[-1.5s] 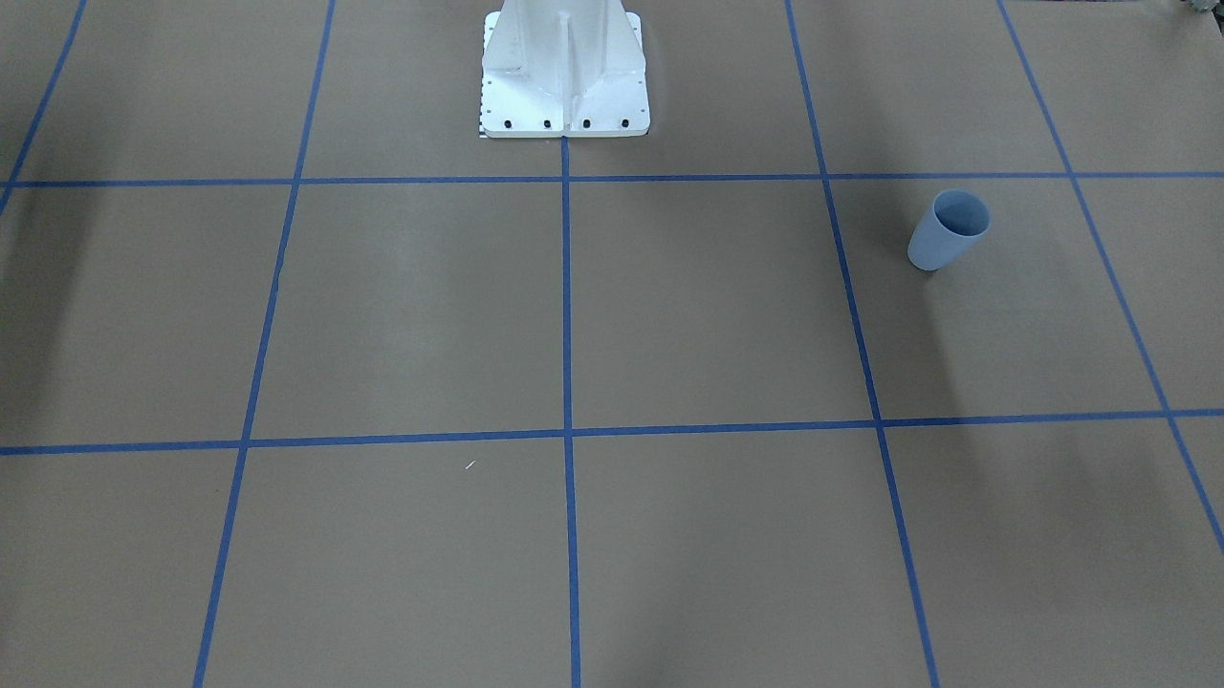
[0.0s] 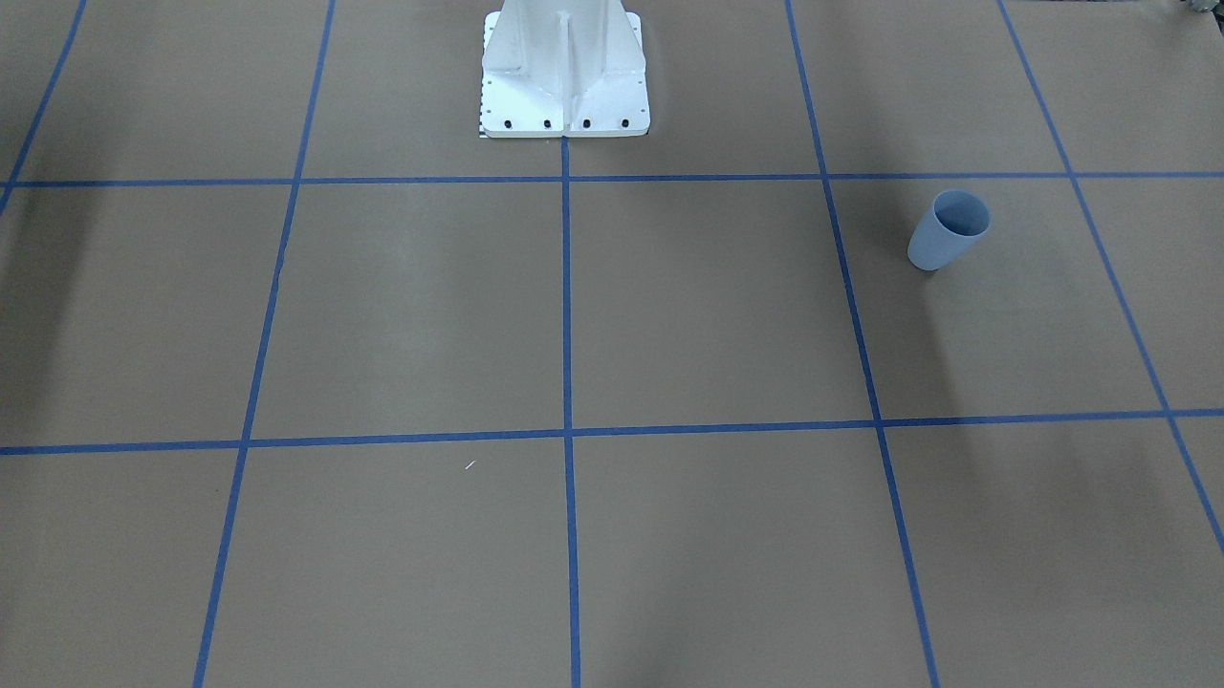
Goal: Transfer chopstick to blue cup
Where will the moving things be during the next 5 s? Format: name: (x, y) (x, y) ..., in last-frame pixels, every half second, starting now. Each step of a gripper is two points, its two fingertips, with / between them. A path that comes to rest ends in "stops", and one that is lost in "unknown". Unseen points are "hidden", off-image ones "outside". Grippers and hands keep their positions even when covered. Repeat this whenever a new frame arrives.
blue cup: (947, 229) (947, 229) (947, 229) (947, 229) (947, 229) (947, 229) (947, 229) (945, 232) (944, 234) (943, 237) (910, 254)
robot's left gripper: outside outside outside (1190, 280)/(1123, 275) (1110, 228)/(1050, 224) (1049, 221)/(993, 217) (1026, 218)/(970, 214) (1015, 221)/(959, 216) (1011, 228)/(962, 224) (981, 233)/(972, 232) (979, 227)/(977, 226)

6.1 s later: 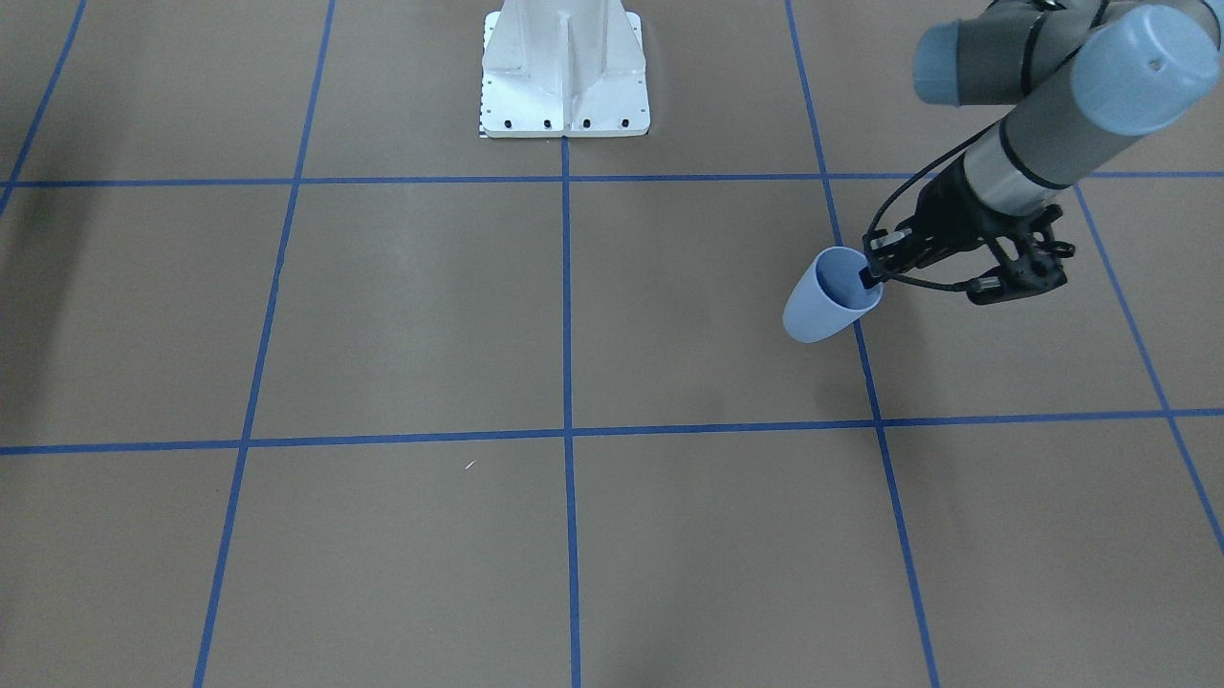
blue cup: (830, 294) (739, 314) (647, 334) (576, 349) stops
robot's left gripper: (869, 280)/(866, 281) (703, 314)/(700, 315) (627, 340)/(624, 341) (607, 329)/(604, 330) (601, 328)/(596, 329) (627, 321)/(567, 333) (747, 279)/(671, 290) (809, 266)/(731, 275) (827, 263)/(748, 274) (831, 259)/(751, 268) (845, 264)/(763, 267)

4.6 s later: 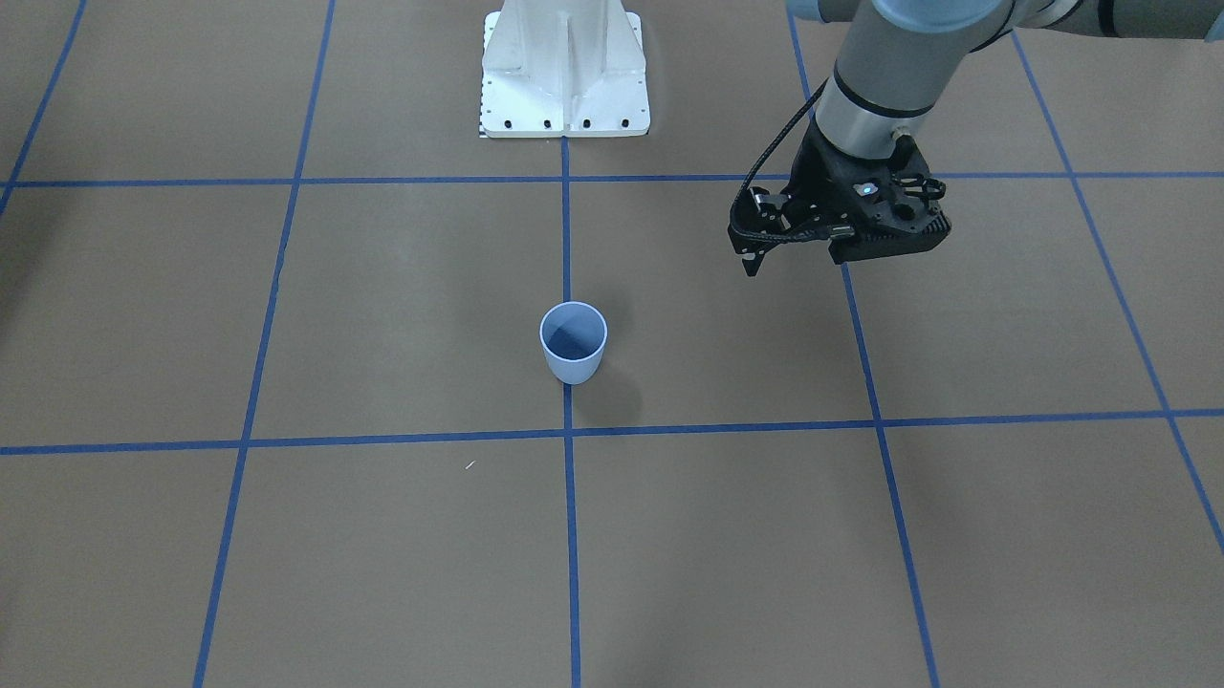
robot's left gripper: (831, 259)/(751, 268) (850, 264)/(767, 267) (889, 262)/(803, 262) (897, 260)/(811, 261) (919, 253)/(831, 255) (923, 251)/(834, 253) stops

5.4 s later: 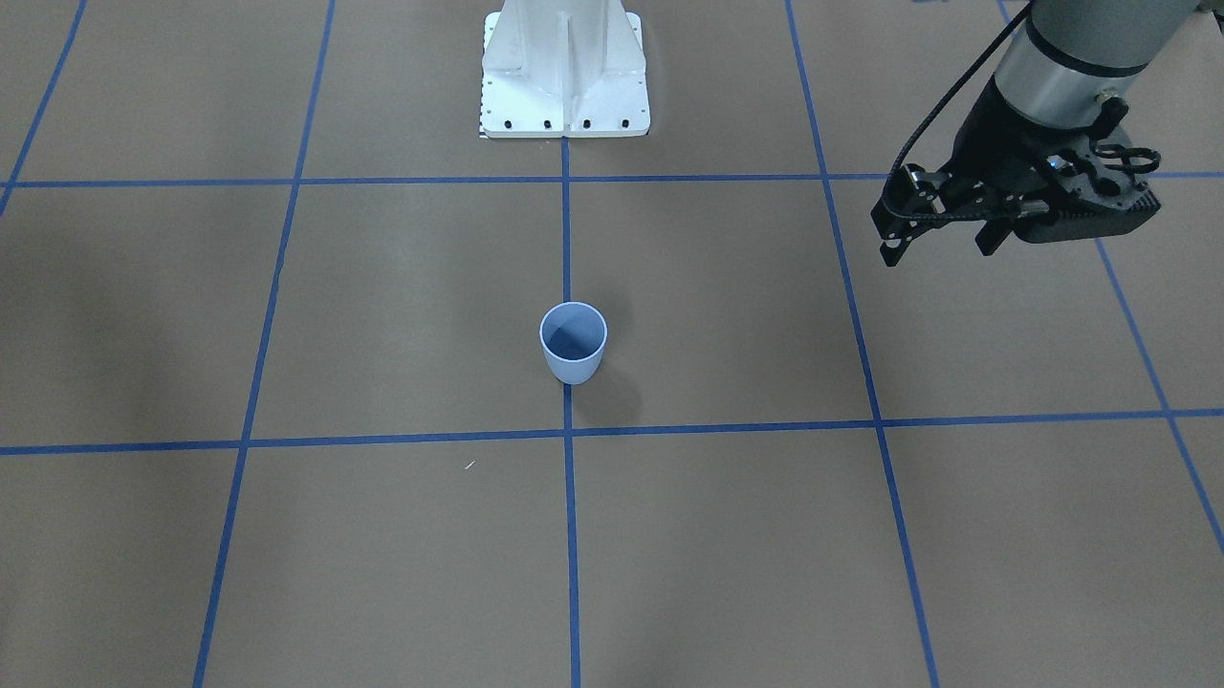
pink chopstick: hidden hidden (264, 321) (400, 293) (536, 266) (585, 261) (571, 272) (582, 286) (595, 300) stops
robot's left gripper: (976, 250)/(887, 258) (1011, 271)/(922, 278) (1057, 279)/(965, 280) (1138, 277)/(1048, 269) (1159, 284)/(1071, 280) (1162, 295)/(1074, 289) stops
robot's right gripper: outside (107, 262)/(99, 260) (336, 191)/(328, 189) (509, 154)/(500, 153) (601, 179)/(592, 177) (605, 193)/(597, 191) (587, 210)/(579, 207) (575, 239)/(568, 237) (604, 246)/(559, 233) (597, 237)/(522, 225) (376, 291)/(292, 293)

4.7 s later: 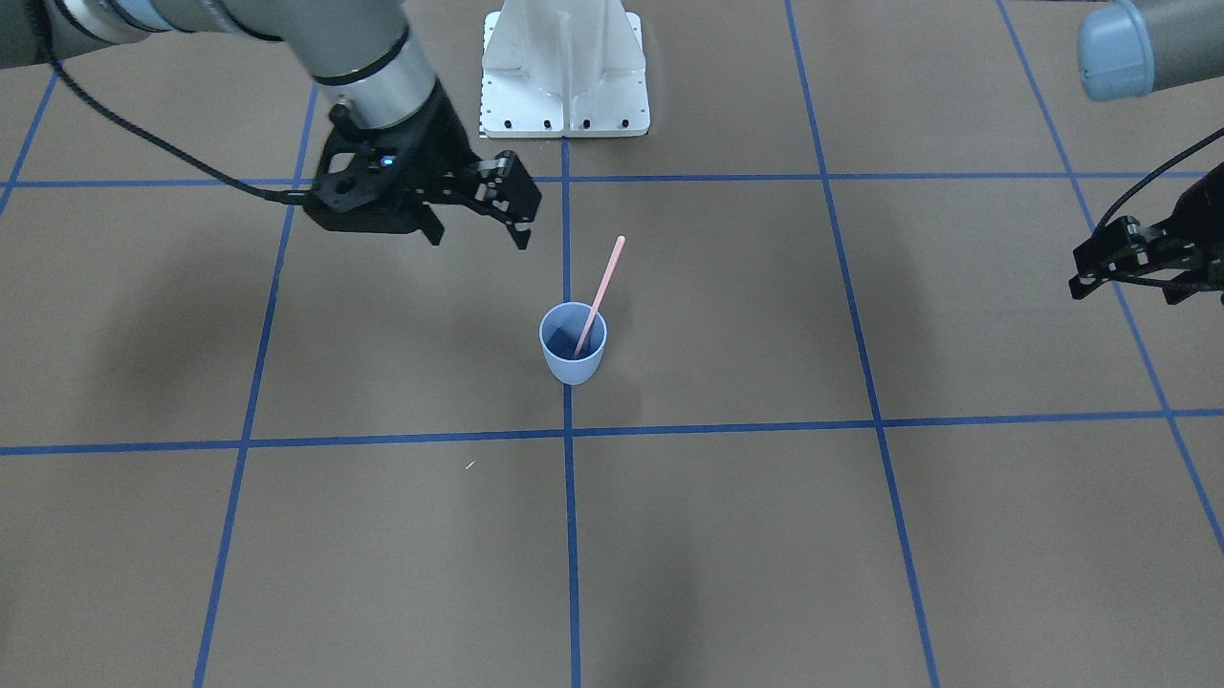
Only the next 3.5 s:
robot's left gripper: (1163, 298)/(1075, 292) (1178, 304)/(1089, 296) outside/(1165, 296) outside outside outside stops
robot's right gripper: (532, 245)/(453, 241) (269, 322)/(179, 327) outside outside outside outside stops

